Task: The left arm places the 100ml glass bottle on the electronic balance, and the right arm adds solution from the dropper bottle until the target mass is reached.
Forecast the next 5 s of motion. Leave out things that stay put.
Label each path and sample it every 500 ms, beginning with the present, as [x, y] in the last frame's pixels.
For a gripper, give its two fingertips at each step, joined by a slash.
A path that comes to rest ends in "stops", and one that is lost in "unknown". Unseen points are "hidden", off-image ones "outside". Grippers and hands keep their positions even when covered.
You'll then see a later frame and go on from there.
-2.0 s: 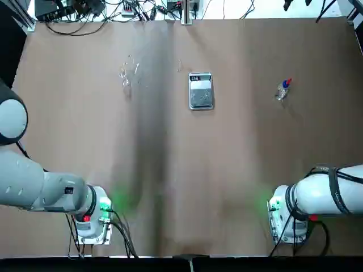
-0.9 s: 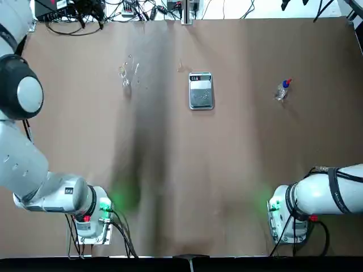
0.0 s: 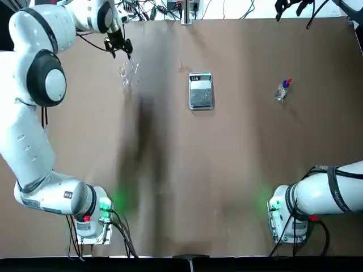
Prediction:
clear glass bottle: [125, 78] [125, 78] [125, 78] [125, 78] [124, 78] [127, 75] [135, 67] [153, 70] [174, 77] [191, 85] [197, 88]
left gripper: [114, 58]/[129, 60] [115, 64]/[129, 66] [116, 71]/[128, 71] [117, 75]/[127, 76] [117, 75]/[126, 75] [120, 72]/[129, 72] [130, 64]/[139, 64] [147, 67]/[157, 67] [168, 74]/[179, 74] [185, 81]/[195, 81] [192, 83]/[202, 83]
right gripper: [277, 21]/[298, 16] [281, 31]/[300, 27] [286, 52]/[303, 50] [286, 64]/[299, 64] [287, 75]/[297, 75] [286, 79]/[295, 80] [286, 80]/[294, 81] [287, 80]/[293, 81] stops

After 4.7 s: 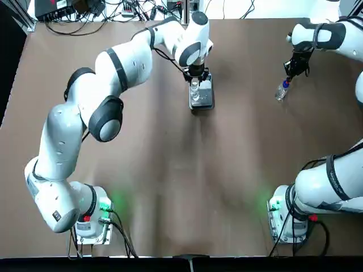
clear glass bottle: [195, 90] [199, 87] [202, 85] stops
dropper with red bulb: [286, 86] [286, 86] [286, 86] [285, 84] [286, 84] [287, 80] [289, 75] [291, 71] [291, 65] [285, 61] [274, 58]
left gripper: [190, 84]/[200, 84] [194, 83]/[204, 83] [196, 81]/[207, 81] [193, 77]/[208, 76] [192, 62]/[209, 60] [230, 64]/[241, 63] [267, 65]/[274, 66] [292, 64]/[296, 66] [293, 59]/[296, 60] [287, 54]/[290, 55] [277, 50]/[281, 51]
right gripper: [287, 80]/[290, 82] [287, 80]/[290, 81] [287, 79]/[290, 81] [287, 77]/[290, 78] [287, 77]/[291, 78] [289, 73]/[292, 74] [291, 69]/[294, 70] [292, 64]/[296, 65] [293, 59]/[296, 60] [287, 54]/[290, 55] [277, 50]/[281, 51]

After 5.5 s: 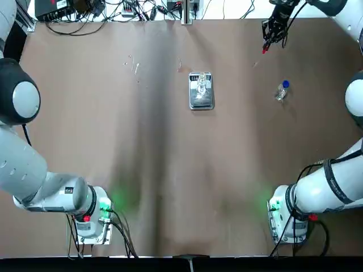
dropper with red bulb: [260, 56] [249, 54] [238, 52] [226, 50] [216, 57] [209, 62] [208, 64] stops
left gripper: [263, 48]/[267, 49] [252, 46]/[255, 47] [240, 44]/[244, 45] [229, 43]/[232, 44] [219, 49]/[222, 50] [211, 55]/[214, 56] [210, 57]/[213, 58] stops
right gripper: [263, 48]/[267, 49] [252, 46]/[255, 47] [240, 44]/[244, 45] [229, 43]/[232, 44] [219, 49]/[222, 50] [211, 55]/[214, 56] [210, 57]/[213, 58] stops

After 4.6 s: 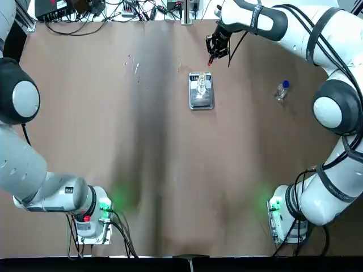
dropper with red bulb: [206, 68] [208, 66] [209, 62] [211, 57] [235, 45] [266, 44] [288, 45] [290, 55] [291, 65] [292, 71] [292, 72]
left gripper: [209, 61]/[212, 62] [210, 59]/[213, 60] [212, 54]/[214, 55] [213, 49]/[216, 50] [238, 38]/[241, 39] [270, 35]/[273, 36] [292, 38]/[295, 39] [293, 47]/[296, 48] [294, 57]/[297, 58] [294, 64]/[297, 65] [294, 65]/[297, 66]
right gripper: [209, 61]/[212, 62] [210, 59]/[213, 60] [212, 54]/[214, 55] [213, 49]/[216, 50] [238, 38]/[241, 39] [270, 35]/[273, 36] [292, 38]/[295, 39] [293, 47]/[296, 48] [294, 57]/[297, 58] [294, 64]/[297, 65] [294, 65]/[297, 66]

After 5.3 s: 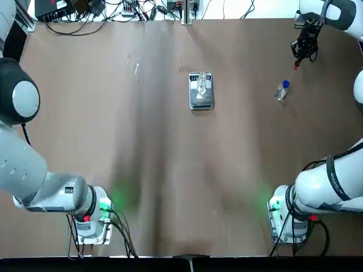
dropper with red bulb: [293, 72] [292, 73] [291, 75] [289, 76] [289, 76] [289, 76] [289, 77] [289, 79] [286, 84] stops
left gripper: [295, 65]/[298, 66] [294, 65]/[297, 67] [293, 67]/[296, 68] [292, 69]/[295, 70] [292, 69]/[295, 70] [292, 69]/[295, 70] [291, 70]/[294, 71] [290, 71]/[294, 72] [289, 70]/[296, 71] [289, 54]/[301, 54] [292, 24]/[310, 24]
right gripper: [295, 65]/[298, 66] [294, 65]/[297, 67] [293, 67]/[296, 68] [292, 69]/[295, 70] [292, 69]/[295, 70] [292, 69]/[295, 70] [291, 70]/[294, 71] [290, 71]/[294, 72] [289, 70]/[296, 71] [289, 54]/[301, 54] [292, 24]/[310, 24]

